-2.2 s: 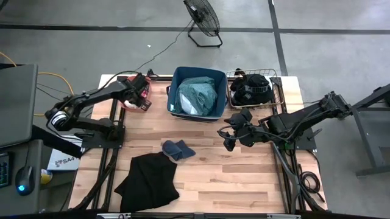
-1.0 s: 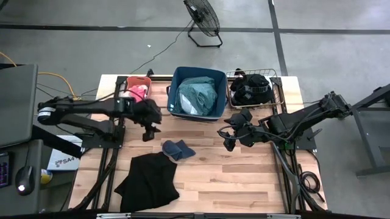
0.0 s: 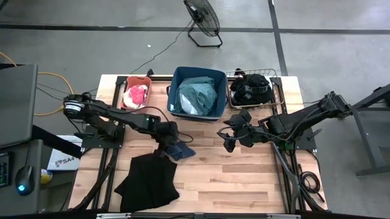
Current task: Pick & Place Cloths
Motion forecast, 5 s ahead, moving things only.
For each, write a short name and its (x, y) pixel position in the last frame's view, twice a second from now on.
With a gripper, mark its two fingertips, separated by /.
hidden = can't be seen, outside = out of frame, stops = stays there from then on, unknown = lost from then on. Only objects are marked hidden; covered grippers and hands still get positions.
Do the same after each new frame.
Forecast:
blue socks: (178, 150) (180, 150) (179, 148) (179, 145) (172, 125) (160, 104) (148, 89) (141, 87) (139, 89) (138, 93) (137, 97)
robot's left gripper: (173, 144)/(171, 151) (174, 147)/(173, 151) (173, 148)/(173, 148) (172, 140)/(171, 140) (162, 119)/(162, 120) (149, 100)/(149, 101) (134, 85)/(134, 85) (128, 85)/(128, 85) (131, 90)/(131, 90) (134, 95)/(134, 95) (133, 96)/(135, 98)
robot's right gripper: (217, 132)/(223, 123) (218, 134)/(224, 125) (212, 139)/(216, 128) (216, 145)/(216, 135) (229, 140)/(228, 130) (237, 135)/(236, 125) (237, 135)/(237, 125) (240, 134)/(239, 124) stops

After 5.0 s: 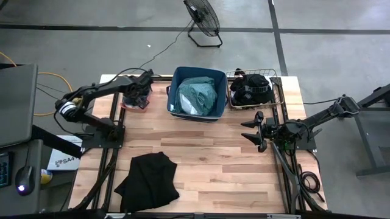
robot's left gripper: (133, 96)/(135, 98) (131, 90)/(136, 95) (147, 85)/(152, 89) (148, 84)/(153, 88) (144, 85)/(144, 86) (142, 89)/(142, 89) (142, 91)/(142, 91) (138, 87)/(142, 90) (128, 94)/(130, 95) (132, 98)/(132, 98) (138, 100)/(138, 100)

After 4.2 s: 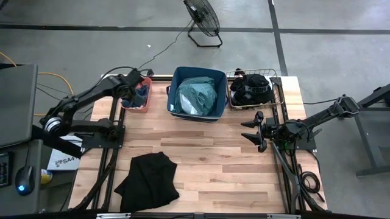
black garment: (147, 182) (147, 182) (147, 182) (147, 182) (147, 182) (147, 182) (147, 182) (147, 182) (148, 181) (150, 175) (153, 164)
robot's left gripper: (129, 95)/(130, 95) (138, 100)/(138, 100) (138, 99)/(138, 99) (136, 90)/(140, 94) (143, 97)/(146, 103) (150, 120)/(149, 127) (151, 140)/(149, 149) (149, 158)/(146, 168) (149, 166)/(145, 179) (152, 161)/(150, 168) (154, 159)/(154, 161)

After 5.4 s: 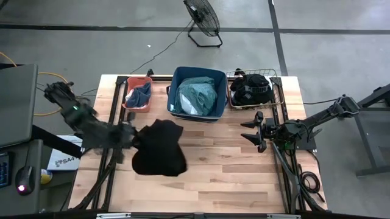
black garment: (158, 150) (147, 157) (153, 149) (194, 104) (195, 100) (196, 96) (196, 93) stops
robot's left gripper: (150, 141)/(150, 143) (125, 149)/(124, 152) (151, 136)/(150, 139) (188, 89)/(188, 91) (191, 80)/(191, 81) (192, 88)/(192, 89) (195, 76)/(196, 90) (197, 74)/(199, 88) (198, 97)/(198, 111) (180, 111)/(183, 125) (160, 113)/(162, 127)

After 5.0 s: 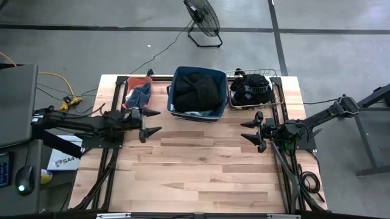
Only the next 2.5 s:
robot's left gripper: (160, 113)/(162, 127) (152, 113)/(153, 127) (151, 114)/(153, 127) (153, 114)/(154, 128) (154, 117)/(154, 131) (154, 117)/(155, 131)

